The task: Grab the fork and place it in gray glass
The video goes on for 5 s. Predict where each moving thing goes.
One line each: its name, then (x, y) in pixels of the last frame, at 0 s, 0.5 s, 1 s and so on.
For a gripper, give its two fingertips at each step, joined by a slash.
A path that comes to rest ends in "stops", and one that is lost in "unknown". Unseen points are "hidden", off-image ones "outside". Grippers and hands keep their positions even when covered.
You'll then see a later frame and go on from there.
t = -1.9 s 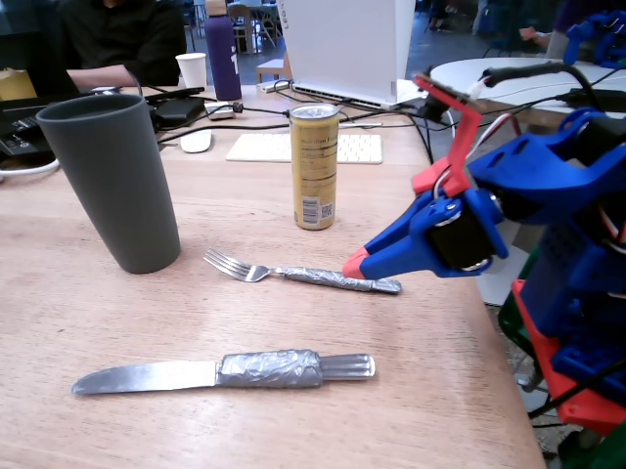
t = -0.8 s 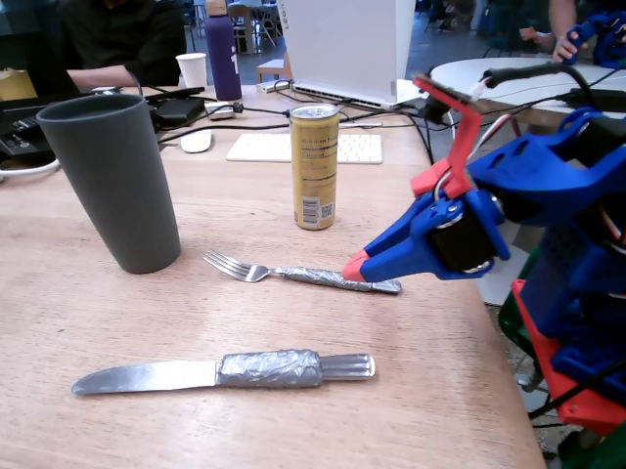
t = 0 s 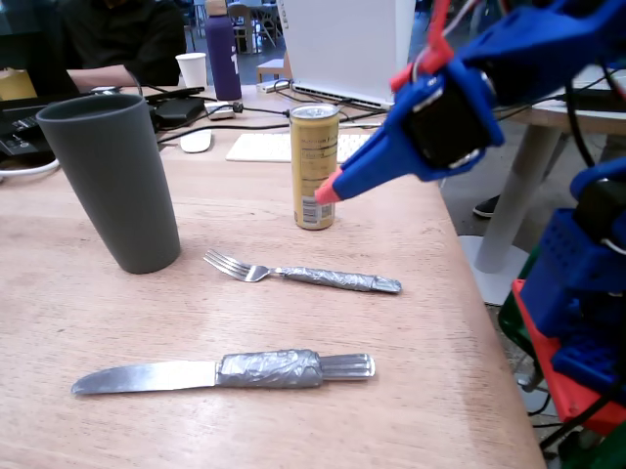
fork with taped handle: (303, 275) (303, 275) (303, 275) (303, 275) (303, 275) (303, 275) (303, 275) (303, 275) (304, 271) (315, 236) (317, 173)
gripper: (321, 201)/(321, 201) (366, 185)/(366, 185) (367, 195)/(367, 195) (332, 229)/(332, 229) (328, 247)/(328, 247) (337, 261)/(344, 231) (316, 269)/(324, 239) (308, 276)/(316, 246) (307, 279)/(308, 274) (320, 263)/(321, 258) (317, 186)/(318, 181)

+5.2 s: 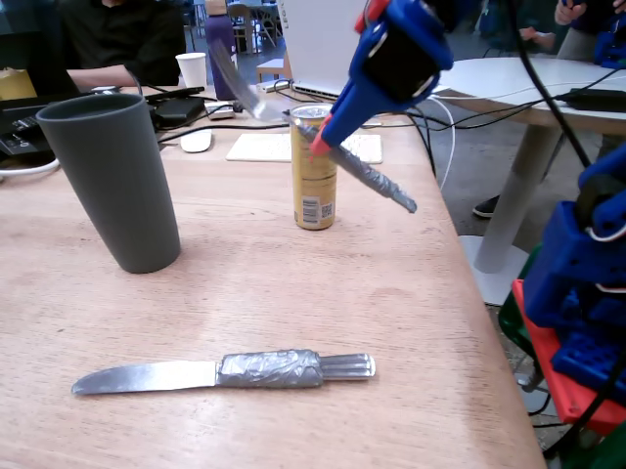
fork with taped handle: (311, 137) (258, 68) (205, 0) (98, 0) (69, 31) (70, 83) (115, 142) (121, 157) stops
gripper: (317, 148)/(318, 143) (317, 63)/(320, 58) outside outside (18, 7)/(28, 5) (47, 89)/(55, 85) (29, 92)/(62, 77) outside (232, 56)/(251, 49) (301, 156)/(301, 156) (349, 252)/(349, 252)

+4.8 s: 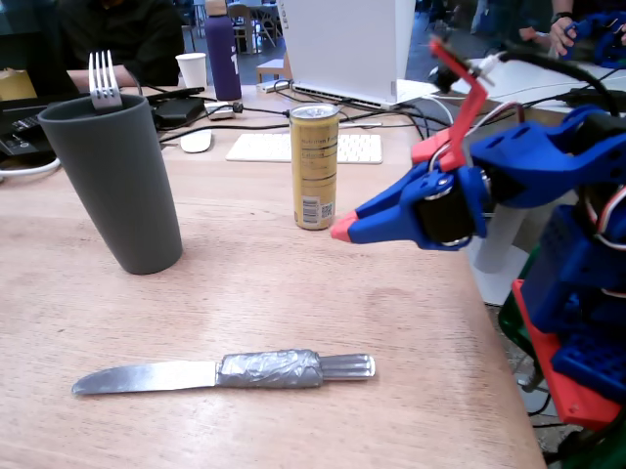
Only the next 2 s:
gripper: (332, 229)/(332, 229) (349, 255)/(349, 255) stops

